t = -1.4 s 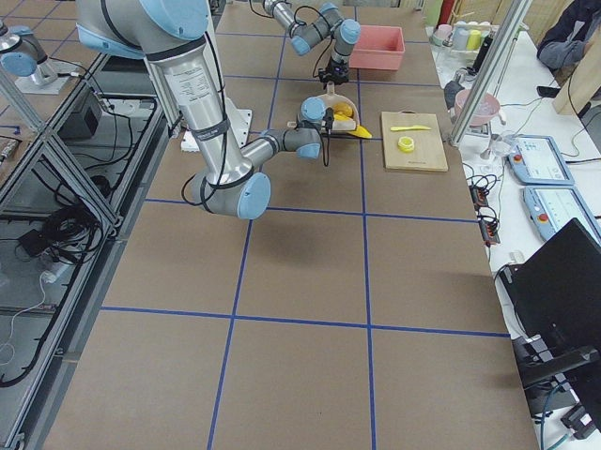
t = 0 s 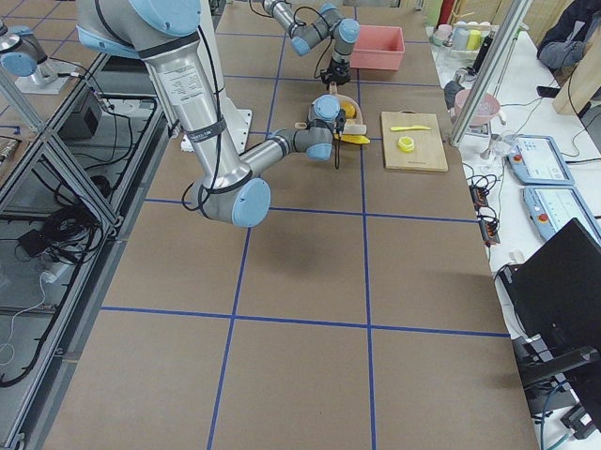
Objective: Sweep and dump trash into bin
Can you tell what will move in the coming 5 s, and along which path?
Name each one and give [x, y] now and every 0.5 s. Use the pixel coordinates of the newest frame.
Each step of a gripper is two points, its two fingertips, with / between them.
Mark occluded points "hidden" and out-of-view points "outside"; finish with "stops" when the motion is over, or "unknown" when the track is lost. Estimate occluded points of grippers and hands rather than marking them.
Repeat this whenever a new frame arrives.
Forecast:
beige hand brush with black bristles: [335, 129] [336, 133] [337, 138] [338, 141] [339, 142] [338, 140] [334, 132] [330, 129] [327, 125] [327, 121] [329, 116]
yellow toy corn cob: [352, 138] [352, 137] [352, 136] [352, 136] [353, 136] [353, 135] [354, 132] [352, 127] [350, 122] [350, 118] [352, 115]
robot's right gripper: [309, 125]/[309, 131] [310, 130]/[309, 136] [310, 132]/[310, 138] [314, 134]/[313, 140] [315, 135]/[313, 141] [315, 125]/[313, 131] [307, 120]/[305, 126] [305, 118]/[303, 123] [302, 116]/[301, 122] [301, 110]/[300, 116] [301, 110]/[300, 116]

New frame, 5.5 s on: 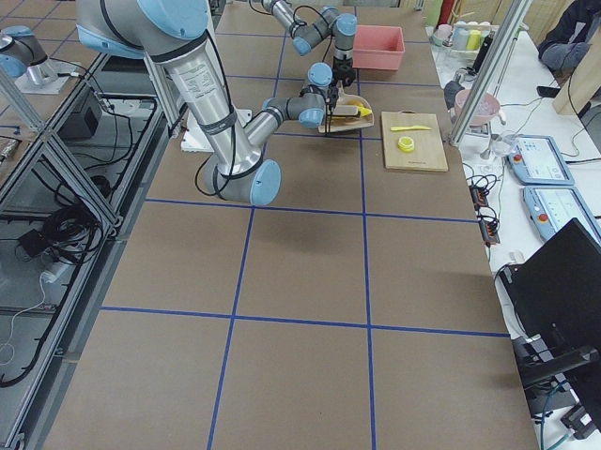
beige dustpan: [347, 112] [349, 110] [356, 97] [364, 82] [371, 67] [376, 46] [381, 25] [379, 11] [369, 7] [358, 2] [361, 2]
beige hand brush with black bristles: [331, 111] [338, 107] [352, 119] [366, 132] [378, 145] [380, 157] [381, 169] [380, 179] [375, 187] [370, 195] [358, 216]
yellow toy corn cob: [354, 112] [352, 117] [359, 102] [366, 86] [373, 68] [378, 47] [383, 25] [381, 11] [369, 7] [357, 2] [360, 2]
orange-brown toy food piece: [357, 107] [359, 108] [365, 94] [371, 78] [377, 62] [381, 40] [386, 18] [388, 6] hidden hidden hidden
robot's left gripper: [340, 96]/[334, 96] [342, 96]/[336, 96] [347, 94]/[341, 95] [352, 86]/[345, 86] [354, 62]/[348, 63] [363, 34]/[358, 35] [364, 18]/[358, 19] [356, 4]/[350, 5] outside outside outside
robot's right gripper: [304, 106]/[303, 112] [308, 102]/[307, 107] [317, 105]/[316, 111] [333, 123]/[331, 130] [339, 130]/[337, 137] [330, 151]/[327, 158] [337, 159]/[334, 167] [343, 176]/[343, 184] [345, 196]/[348, 204] [339, 208]/[342, 215] [312, 215]/[314, 223]

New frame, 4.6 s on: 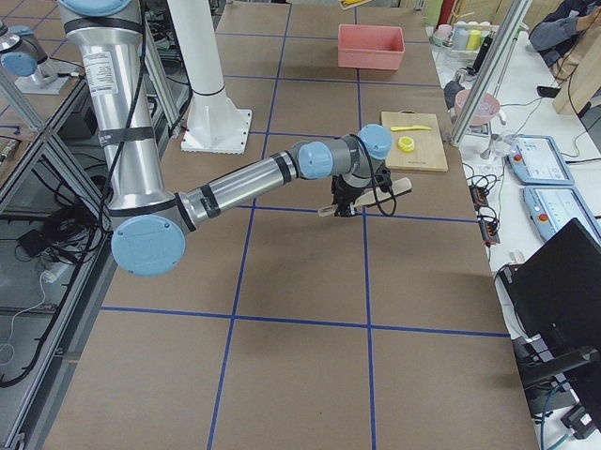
beige dustpan: [355, 1] [363, 2] [371, 3] [376, 5] [373, 8] [370, 12] [366, 15] [365, 15] [367, 10] [368, 6] hidden
beige hand brush with black bristles: [369, 197] [353, 224] [337, 251] [326, 272] [327, 276] [330, 275] stops
yellow toy corn cob: [354, 1] [362, 2] [371, 3] [376, 5] [374, 10] hidden hidden hidden hidden hidden hidden
orange-brown toy food piece: hidden hidden hidden hidden [380, 5] [381, 21] [382, 38] [384, 47] stops
robot's right gripper: [332, 207]/[335, 215] [307, 224]/[308, 231] [297, 251]/[298, 259] [287, 271]/[288, 279] [295, 270]/[296, 278] [299, 267]/[299, 275] [298, 269]/[298, 277] [302, 262]/[302, 271] [307, 249]/[308, 273] [325, 241]/[329, 266] [357, 256]/[365, 282]

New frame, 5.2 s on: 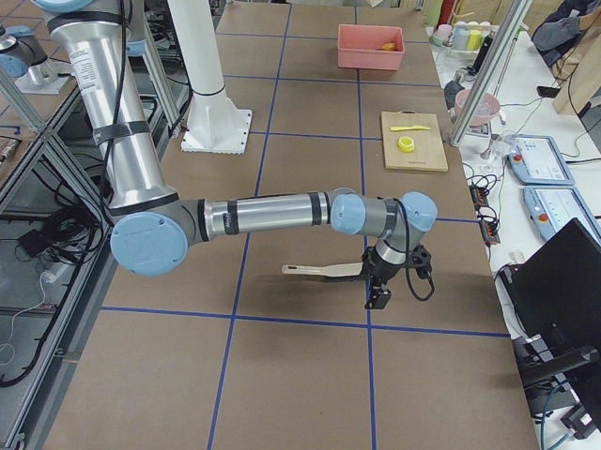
beige dustpan: hidden hidden hidden hidden [385, 0] [371, 8] [354, 20] [337, 39] [321, 59] [309, 75] [314, 81]
robot's left gripper: outside outside outside outside outside outside/[326, 1] [322, 18]/[318, 20] [313, 37]/[308, 38] [305, 55]/[299, 55] [304, 64]/[297, 64] [309, 76]/[303, 75]
robot's right gripper: [361, 275]/[368, 304] [347, 301]/[349, 334] [344, 303]/[345, 336] [343, 303]/[344, 336] [343, 302]/[344, 335] [344, 300]/[346, 333] [345, 301]/[350, 333] [348, 299]/[353, 332] [341, 301]/[346, 333] stops

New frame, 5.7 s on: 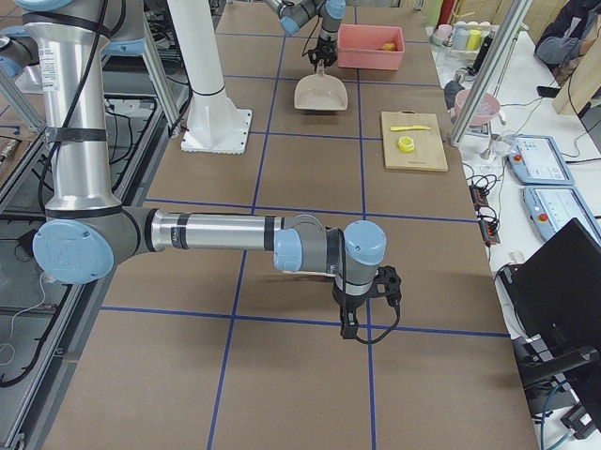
robot's left gripper: [319, 75]/[313, 74] [323, 76]/[317, 75] [328, 75]/[319, 74] [336, 69]/[318, 67] [344, 50]/[326, 50] [356, 11]/[343, 16] outside outside outside outside outside/[339, 1]

